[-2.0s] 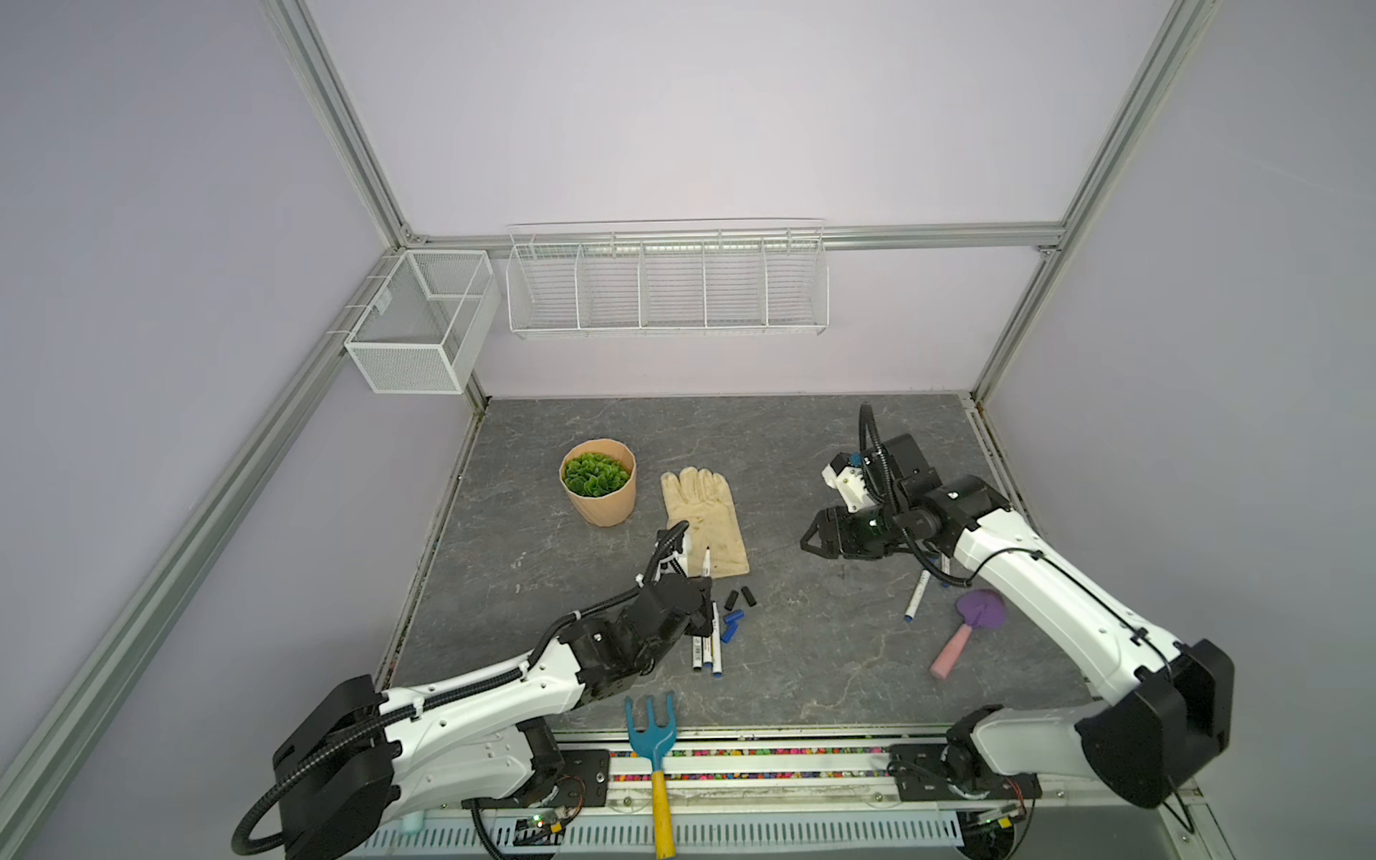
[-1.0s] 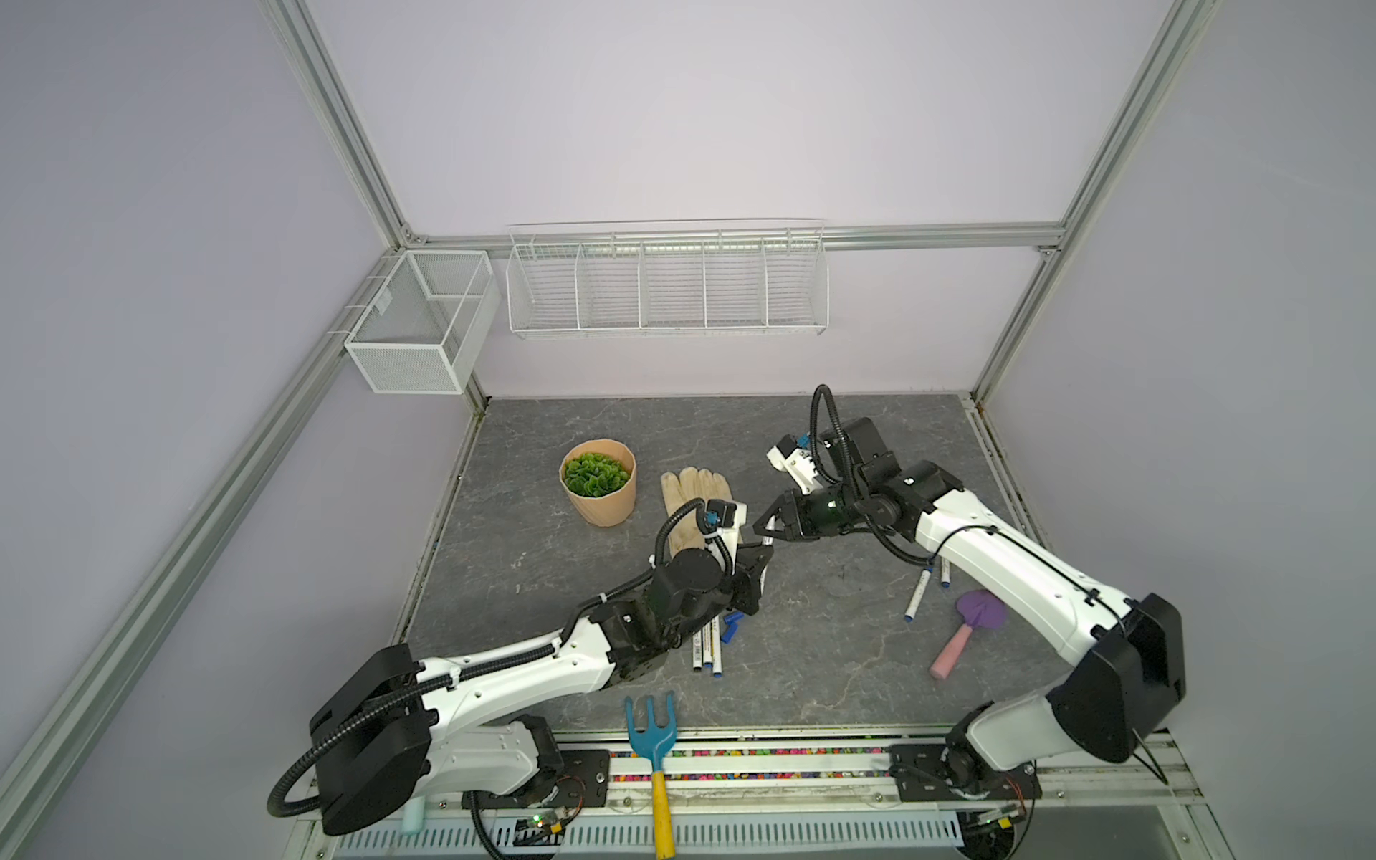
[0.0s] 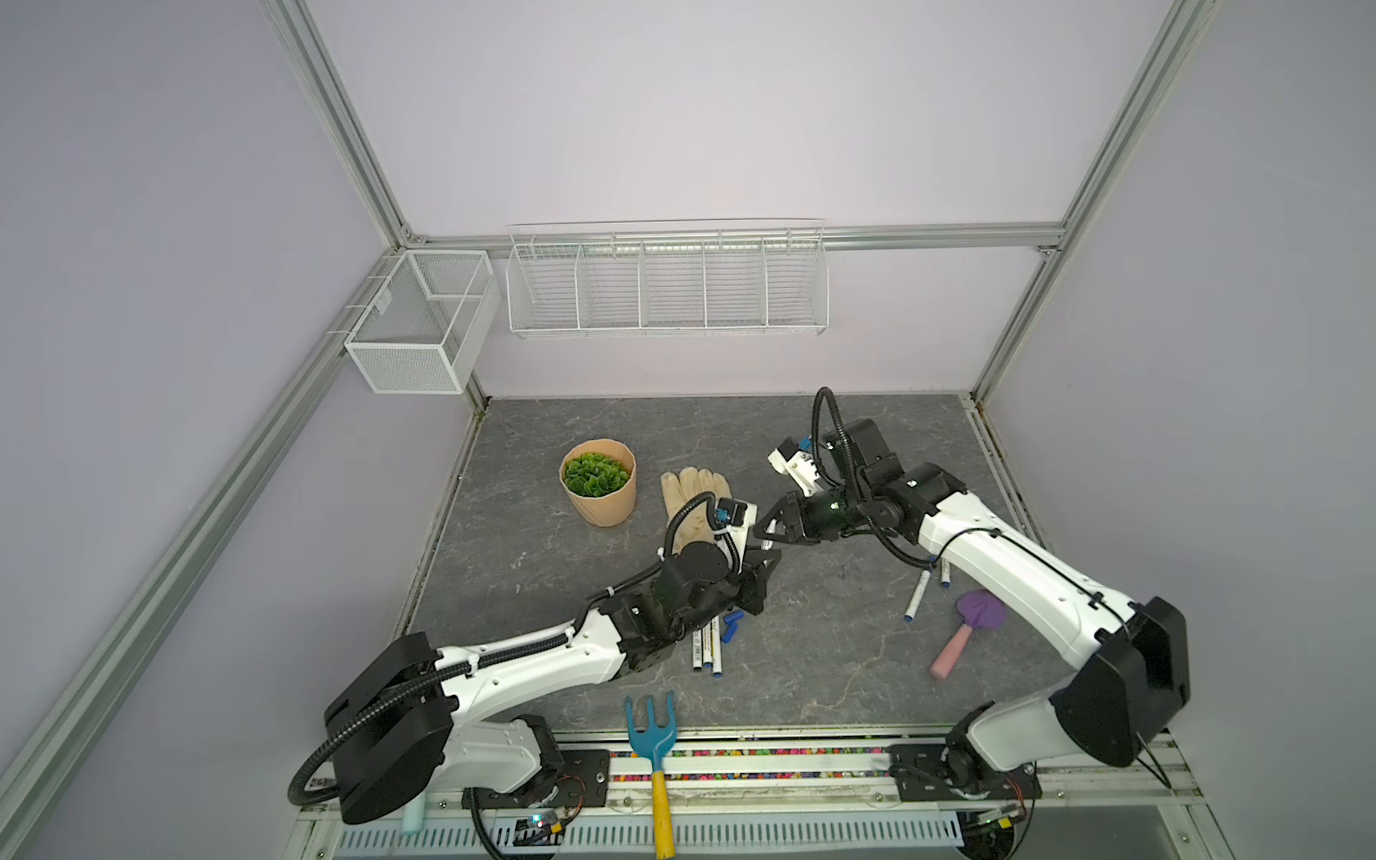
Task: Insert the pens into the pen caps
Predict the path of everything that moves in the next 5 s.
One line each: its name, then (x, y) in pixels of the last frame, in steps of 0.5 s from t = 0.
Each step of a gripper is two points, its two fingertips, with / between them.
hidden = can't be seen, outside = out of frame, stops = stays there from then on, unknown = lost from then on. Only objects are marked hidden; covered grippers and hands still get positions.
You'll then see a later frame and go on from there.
white marker pen: (765, 565) (709, 580) (690, 585) (678, 590) (698, 591) (736, 591) (749, 586) (750, 585) (752, 577) stops
black pen cap: hidden (748, 596) (748, 596) (749, 596) (758, 580) (771, 554) (764, 543) (758, 542) (758, 532) stops
left gripper: (759, 568)/(772, 572) (703, 593)/(718, 593) (685, 595)/(700, 595) (673, 598)/(688, 598) (694, 598)/(709, 598) (732, 594)/(747, 596) (745, 590)/(760, 592) (746, 589)/(761, 591) (748, 578)/(763, 580) stops
right gripper: (759, 531)/(765, 542) (753, 548)/(761, 559) (743, 582)/(756, 585) (742, 596)/(756, 596) (752, 577)/(763, 581) (767, 546)/(774, 557) (759, 533)/(766, 546) (752, 533)/(760, 546) (754, 524)/(760, 536) stops

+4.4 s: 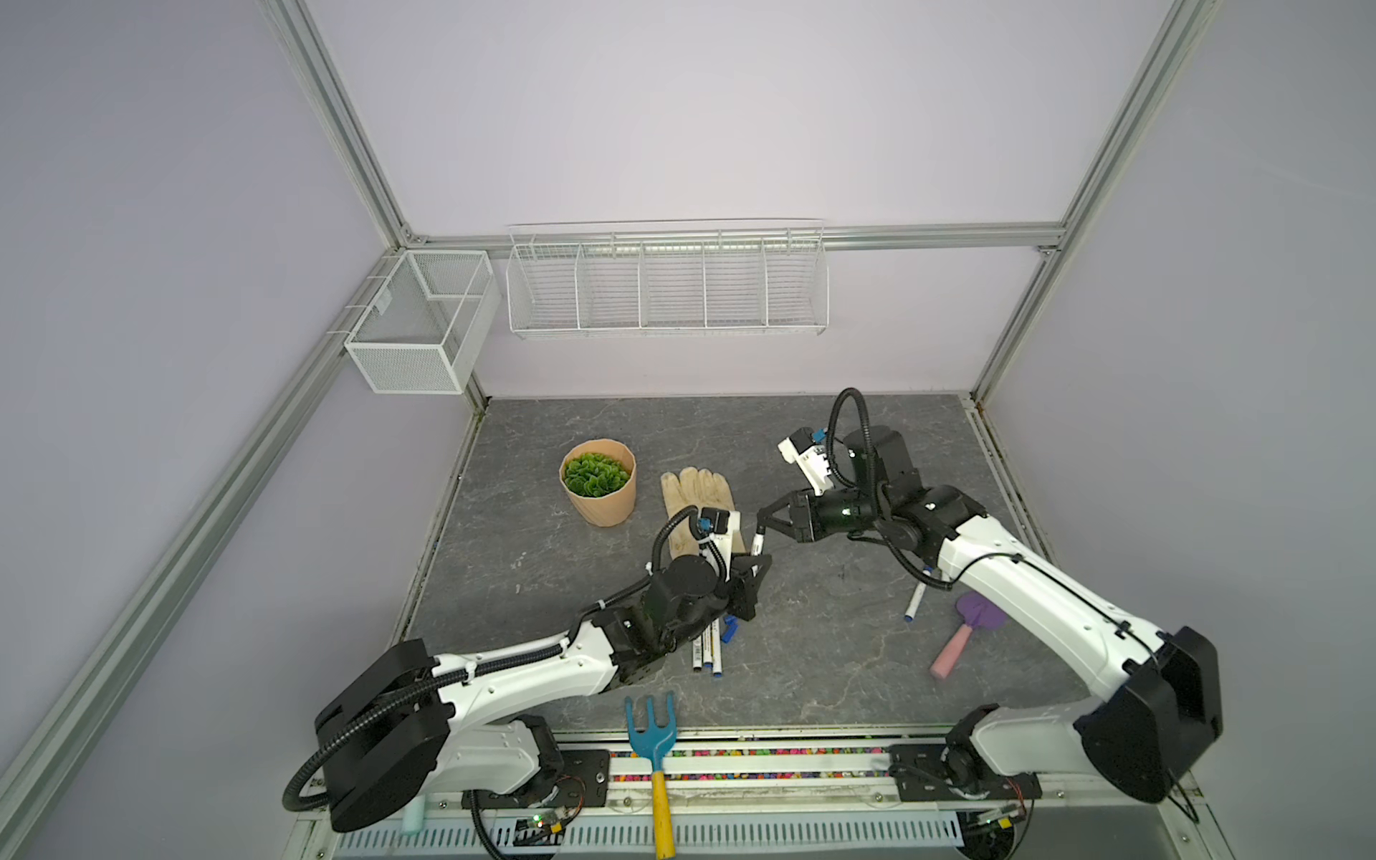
white marker pen: (755, 570) (757, 572) (759, 574) (768, 580) (762, 576) (753, 526) (765, 542) (768, 546) (785, 551) (858, 578) (898, 592)
black pen cap: (759, 522) (764, 528) (768, 533) (775, 540) (768, 550) (748, 486) (758, 500) (762, 504) (783, 508) (863, 544) (906, 563)
left gripper: (750, 568)/(765, 570) (753, 572)/(768, 575) (755, 576)/(770, 578) (766, 579)/(783, 582) (757, 584)/(775, 587) (749, 523)/(768, 521) (760, 540)/(776, 540) (762, 548)/(777, 548) (754, 556)/(771, 556) (705, 595)/(722, 597) (682, 617)/(699, 619)
right gripper: (757, 514)/(761, 527) (762, 520)/(766, 533) (765, 525)/(770, 537) (773, 531)/(777, 543) (768, 541)/(772, 552) (770, 568)/(776, 577) (774, 518)/(780, 530) (757, 511)/(764, 524) (775, 516)/(782, 526) (854, 550)/(867, 554) (894, 563)/(911, 567)

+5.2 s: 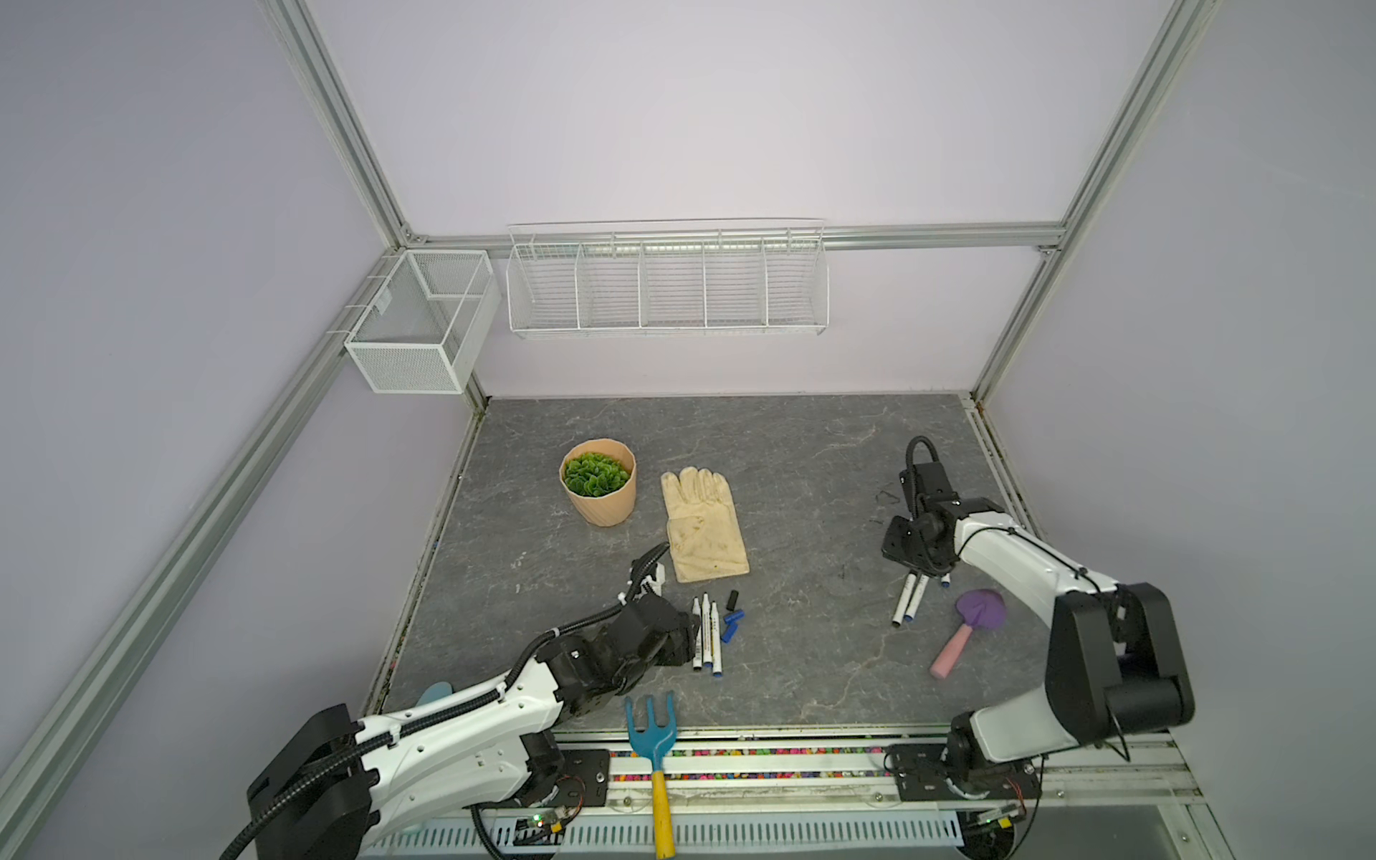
white marker pen: (697, 632) (697, 632) (697, 632) (688, 634) (687, 630) (709, 606) (742, 571) (745, 565) (743, 563) (737, 563) (694, 564)
left gripper: (679, 621)/(697, 623) (684, 632)/(701, 632) (687, 637)/(706, 637) (683, 640)/(699, 640) (682, 637)/(697, 637) (703, 611)/(718, 611) (735, 572)/(749, 572) (739, 566)/(754, 566) (737, 568)/(752, 568) (732, 573)/(747, 572) (692, 580)/(708, 578)
right gripper: (899, 563)/(918, 568) (854, 533)/(860, 546) (852, 531)/(858, 544) (851, 531)/(858, 544) (848, 528)/(854, 541) (808, 528)/(815, 541) (748, 537)/(755, 548) (737, 539)/(744, 550) (733, 540)/(739, 550) (729, 540)/(735, 550) (728, 565)/(737, 572)

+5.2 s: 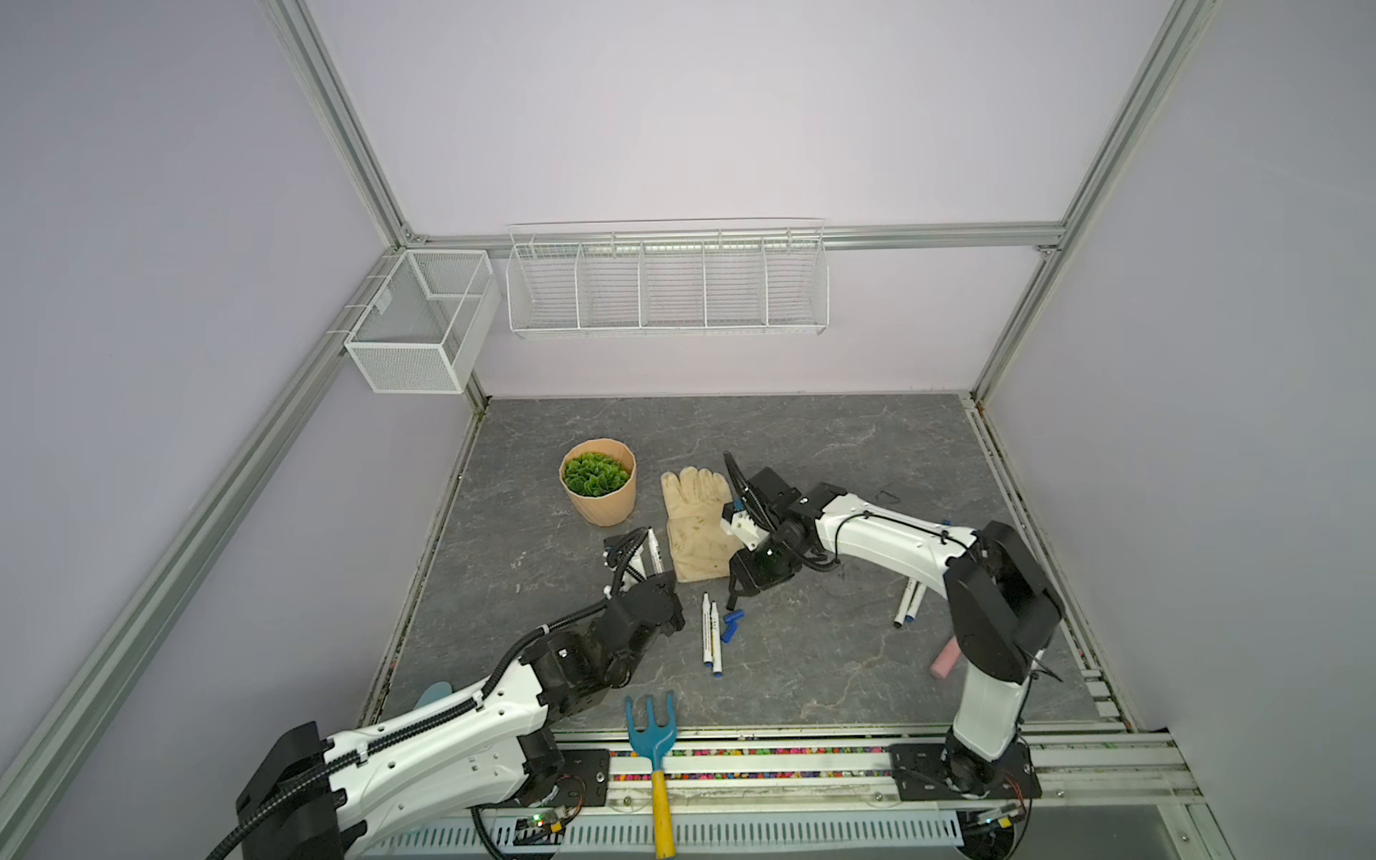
white marker pen: (656, 565) (641, 576) (639, 578) (645, 578) (708, 580) (735, 578) (742, 576) (746, 570) stops
black pen cap: (731, 600) (731, 600) (727, 602) (725, 596) (751, 535) (750, 527) (746, 531) (750, 522) (759, 520) (767, 524) (762, 533)
left gripper: (656, 585)/(673, 583) (641, 593)/(656, 591) (636, 598)/(654, 596) (643, 598)/(660, 596) (700, 599)/(717, 601) (726, 597)/(743, 599) (733, 596)/(750, 598) (739, 584)/(756, 585) stops
right gripper: (729, 591)/(742, 593) (725, 600)/(737, 602) (720, 600)/(733, 602) (718, 593)/(731, 600) (747, 529)/(754, 541) (745, 520)/(752, 533) (742, 524)/(748, 537) (746, 516)/(752, 529) (756, 513)/(761, 526) (765, 516)/(769, 528) (760, 524)/(765, 537)

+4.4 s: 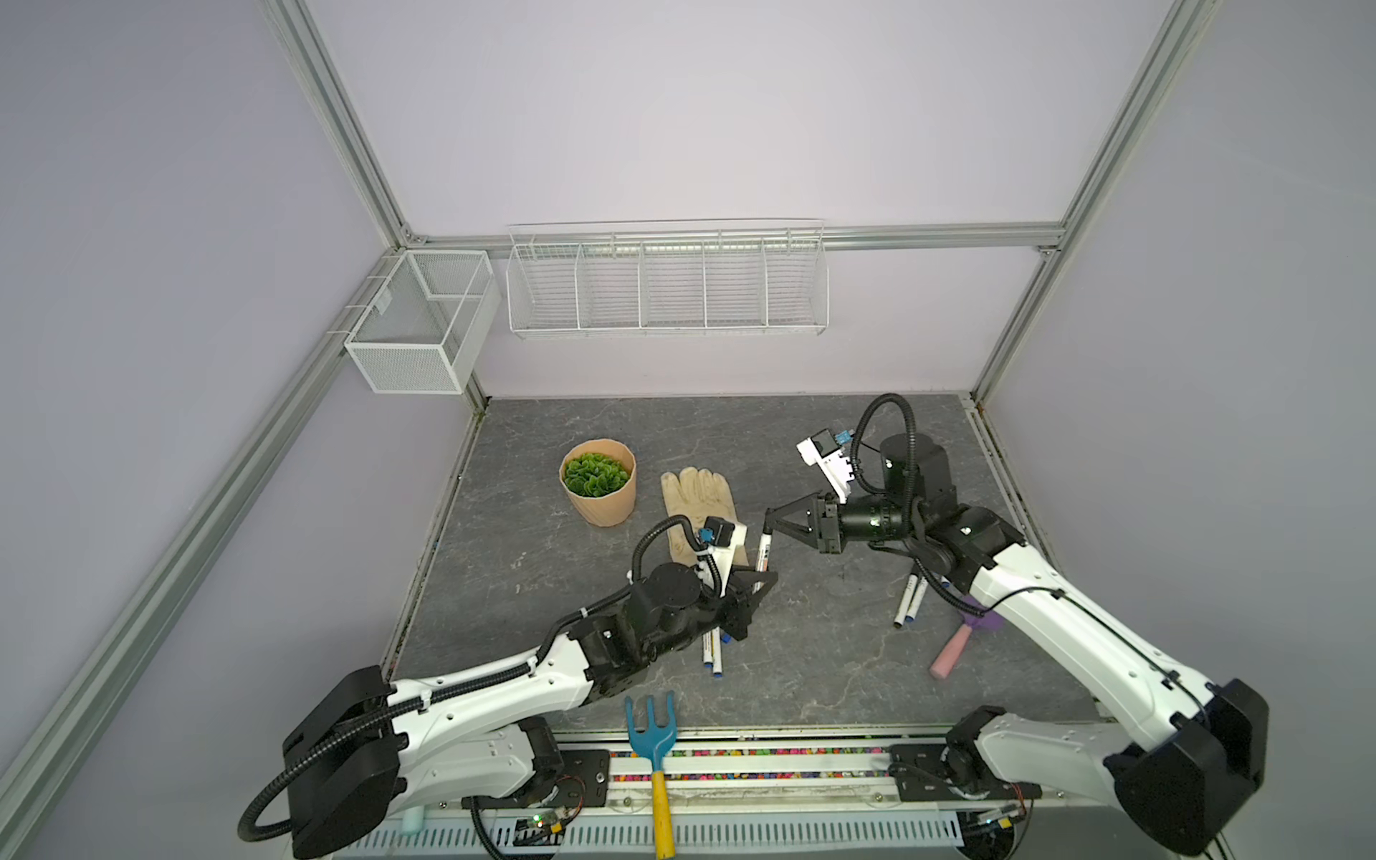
right gripper: (765, 514)/(770, 527) (761, 522)/(765, 535) (757, 531)/(761, 544) (755, 521)/(759, 534) (758, 526)/(762, 539) (755, 535)/(760, 548) (763, 549)/(769, 561) (774, 563)/(780, 574) (783, 518)/(783, 533) (768, 516)/(770, 531) (774, 548)/(779, 561)

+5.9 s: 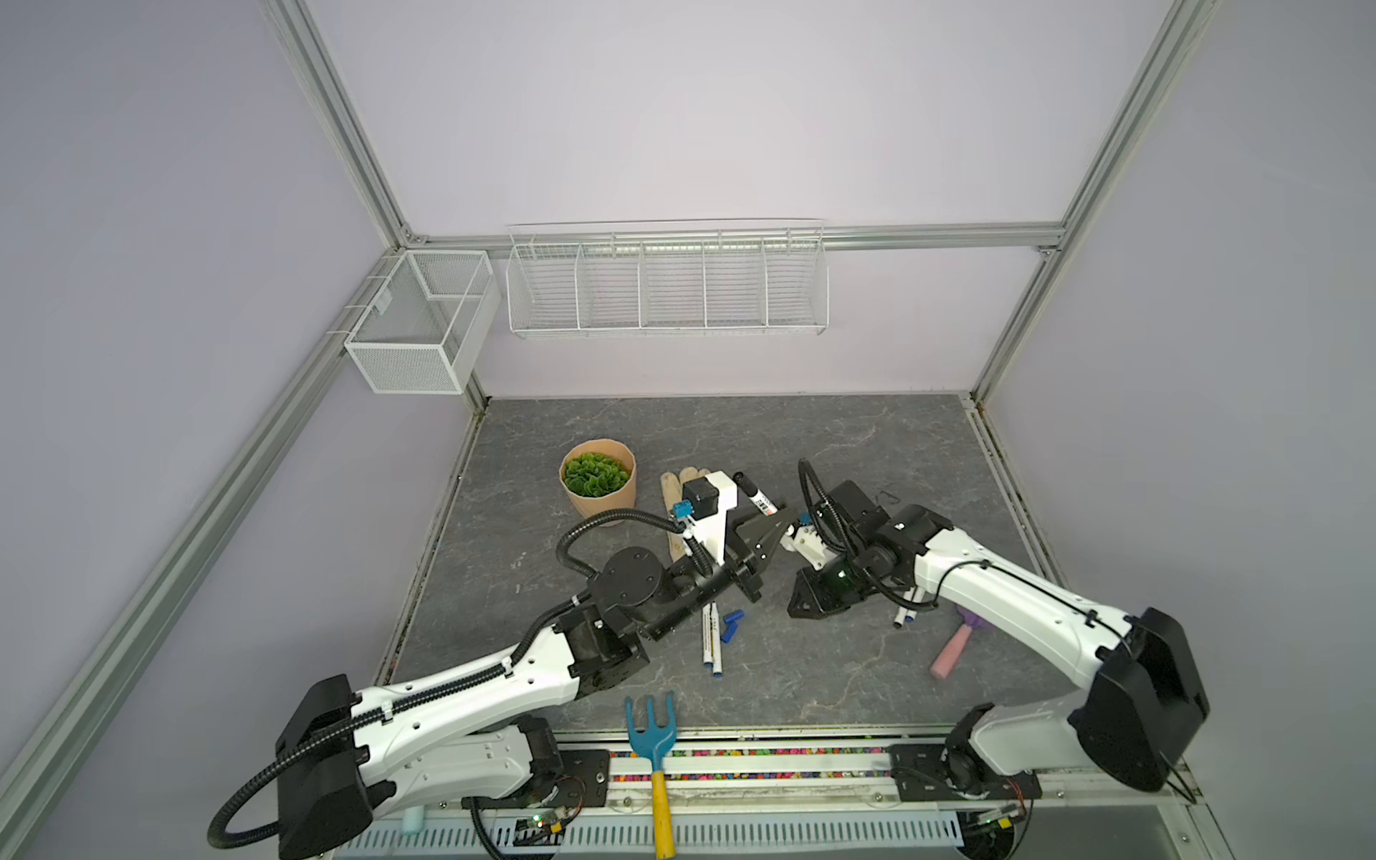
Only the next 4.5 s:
white marker pen: (768, 512) (778, 551) (789, 581) (789, 584) (788, 586) (777, 580) (781, 569) (809, 567) (852, 592) (884, 596)
black pen cap: (744, 484) (770, 521) (786, 549) (785, 552) (786, 555) (779, 544) (787, 533) (818, 531) (858, 557) (890, 565)
left gripper: (770, 525)/(787, 514) (779, 566)/(798, 560) (787, 598)/(806, 592) (787, 600)/(805, 595) (785, 600)/(804, 596) (772, 587)/(790, 584) (770, 576)/(789, 578) (782, 580)/(801, 589) (708, 612)/(725, 614) (688, 634)/(707, 636)
right gripper: (787, 608)/(798, 617) (809, 533)/(808, 546) (795, 523)/(792, 540) (788, 530)/(786, 547) (784, 542)/(781, 559) (774, 532)/(774, 549) (781, 524)/(786, 538) (809, 525)/(818, 537) (851, 555)/(864, 562) (879, 563)/(897, 570)

